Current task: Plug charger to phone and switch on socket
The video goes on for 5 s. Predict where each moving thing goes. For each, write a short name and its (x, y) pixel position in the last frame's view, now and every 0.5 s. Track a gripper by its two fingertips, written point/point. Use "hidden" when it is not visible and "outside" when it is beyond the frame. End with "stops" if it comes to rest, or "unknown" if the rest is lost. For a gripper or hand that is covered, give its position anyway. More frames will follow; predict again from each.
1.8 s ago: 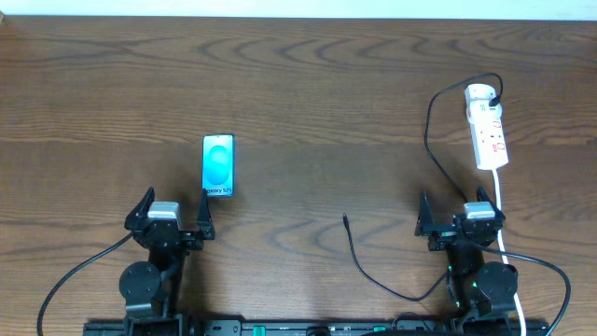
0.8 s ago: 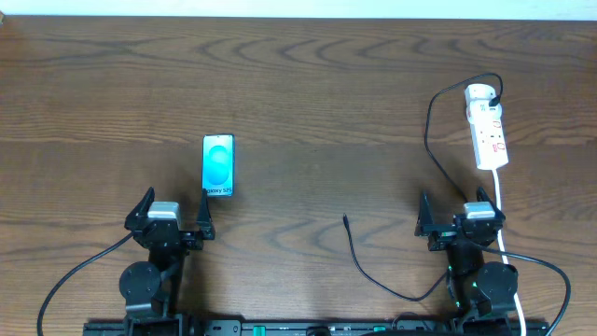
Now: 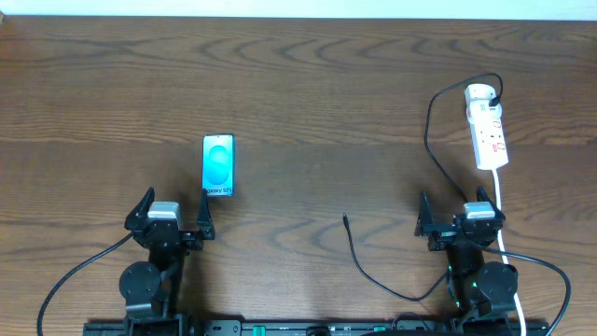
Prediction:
robot's left gripper: (156, 190)/(205, 193) (156, 190)/(205, 193) (156, 190)/(205, 193) (154, 188)/(204, 191) (133, 163)/(190, 166) (150, 107)/(199, 105) (174, 141)/(207, 136) (170, 142)/(214, 136) (189, 157)/(232, 155) (189, 168)/(231, 165) (190, 166)/(231, 163)

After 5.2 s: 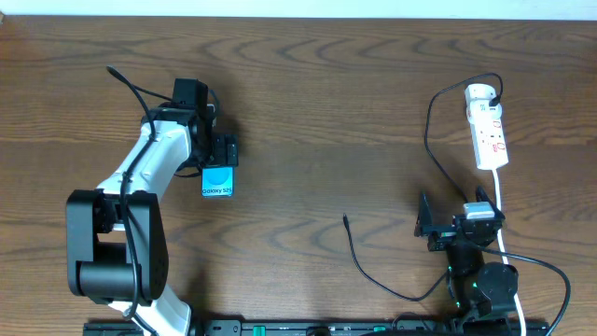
robot's left gripper: (190, 161)/(232, 158) (193, 167)/(233, 164) (205, 161)/(245, 161) (202, 162)/(243, 163) (201, 161)/(241, 162) (201, 162)/(242, 163) (202, 161)/(242, 162) (198, 162)/(238, 161) (199, 163)/(239, 161) (201, 162)/(237, 162) (205, 162)/(233, 162)

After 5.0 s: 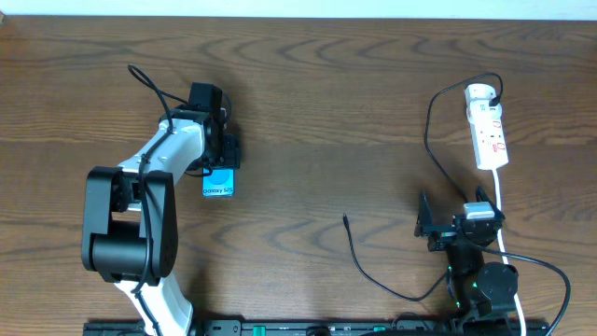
blue-screen Galaxy phone: (218, 165) (218, 165) (218, 165) (218, 165) (218, 165) (229, 152) (239, 138) (250, 124) (255, 112) stops
robot's left gripper: (205, 162)/(233, 162) (205, 162)/(233, 162) (205, 163)/(233, 162) (205, 163)/(233, 162) (206, 163)/(233, 162) (202, 144)/(231, 143) (212, 123)/(240, 113) (247, 138)/(252, 104) (256, 131)/(251, 93) (259, 129)/(254, 91) (262, 131)/(257, 92)

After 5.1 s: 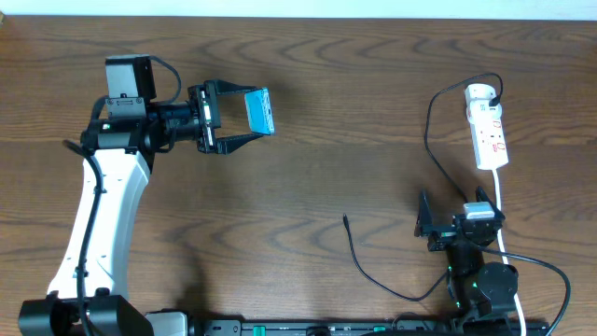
blue-screen Galaxy phone: (259, 111) (253, 105) (215, 150) (196, 162) (196, 163) (197, 164) (197, 164) (197, 164) (205, 163) (217, 159) (226, 155)
robot's left gripper: (262, 131)/(257, 92) (252, 120)/(248, 83) (207, 166)/(211, 132) (183, 176)/(191, 144) (185, 179)/(192, 148) (184, 178)/(192, 147) (184, 178)/(192, 147) (184, 178)/(192, 147) (199, 179)/(205, 148) (212, 174)/(215, 142) (224, 172)/(225, 140)
robot's right gripper: (423, 193)/(474, 189) (423, 193)/(474, 189) (423, 193)/(474, 189) (423, 193)/(475, 189) (426, 188)/(478, 184) (420, 149)/(473, 142) (340, 113)/(359, 116) (269, 159)/(289, 161) (246, 163)/(271, 162) (240, 148)/(261, 151) (236, 152)/(254, 157)

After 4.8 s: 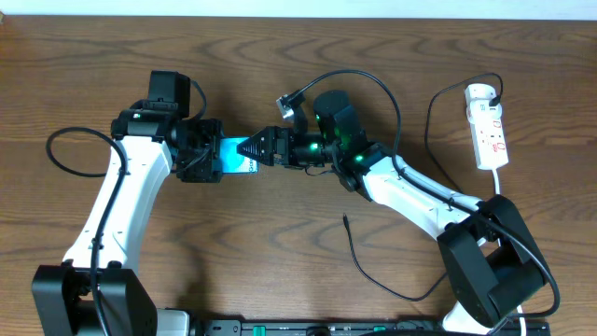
blue-screen Galaxy phone: (224, 155) (228, 156) (232, 157) (234, 157) (238, 158) (243, 159) (243, 160) stops
robot's left gripper: (220, 172)/(222, 140) (229, 172)/(230, 140) (233, 173)/(234, 141) (234, 174)/(236, 141) (236, 174)/(238, 142) (241, 176)/(245, 144) (241, 176)/(245, 144) (241, 176)/(244, 143) (241, 176)/(244, 143) (240, 181)/(244, 138) (235, 160)/(242, 116)
robot's right gripper: (239, 149)/(258, 154) (237, 153)/(252, 157) (237, 153)/(251, 157) (238, 156)/(251, 160) (242, 154)/(254, 157) (244, 154)/(254, 156) (246, 155)/(251, 156) (248, 156)/(248, 156) (248, 156)/(248, 156) (249, 156)/(249, 156) (253, 152)/(253, 152)

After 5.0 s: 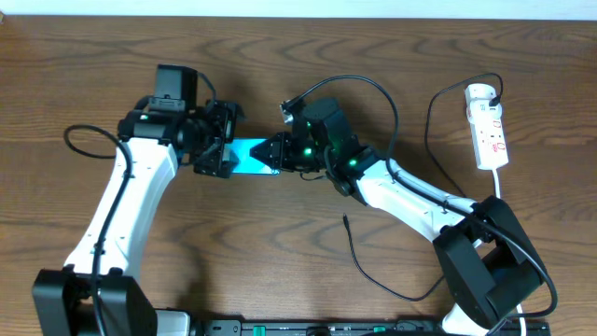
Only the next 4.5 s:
blue-screen Galaxy phone: (246, 156) (271, 122) (260, 99) (249, 87) (238, 83) (234, 82) (227, 81) (223, 78) stops
robot's left gripper: (235, 160)/(242, 116) (220, 139)/(230, 96) (219, 131)/(231, 89) (217, 109)/(229, 69) (215, 92)/(227, 53) (217, 83)/(225, 62) (218, 77)/(222, 68) (219, 65)/(220, 63) stops
robot's right gripper: (253, 152)/(253, 152) (276, 116)/(276, 116) (271, 84)/(271, 85) (247, 90)/(247, 90) (245, 83)/(245, 83) (242, 82)/(242, 82) (236, 85)/(236, 85) (236, 80)/(236, 80) (236, 79)/(236, 80) (234, 79)/(231, 87)

